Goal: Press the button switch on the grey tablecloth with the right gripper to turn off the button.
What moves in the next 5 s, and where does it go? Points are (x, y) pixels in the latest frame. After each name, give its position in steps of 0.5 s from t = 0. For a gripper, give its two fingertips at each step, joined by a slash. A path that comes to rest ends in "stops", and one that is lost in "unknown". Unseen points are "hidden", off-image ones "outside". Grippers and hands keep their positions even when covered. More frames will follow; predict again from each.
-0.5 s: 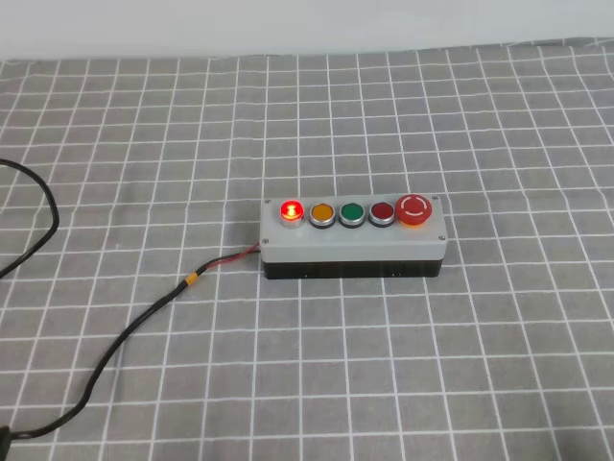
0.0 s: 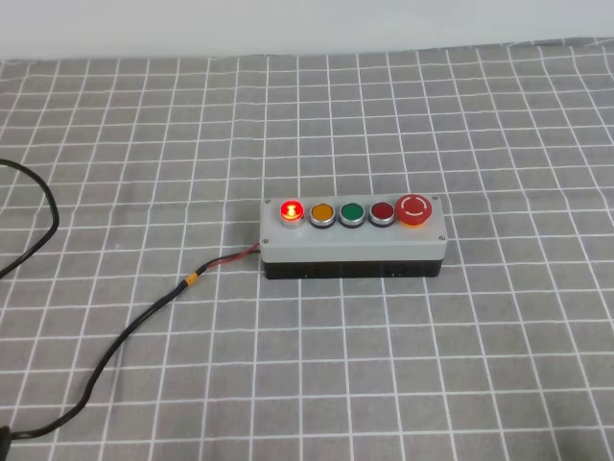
black robot gripper: outside outside outside outside outside outside outside (376, 126)/(378, 140) (296, 157)/(304, 169) (269, 180)/(278, 192) (260, 201)/(269, 212)

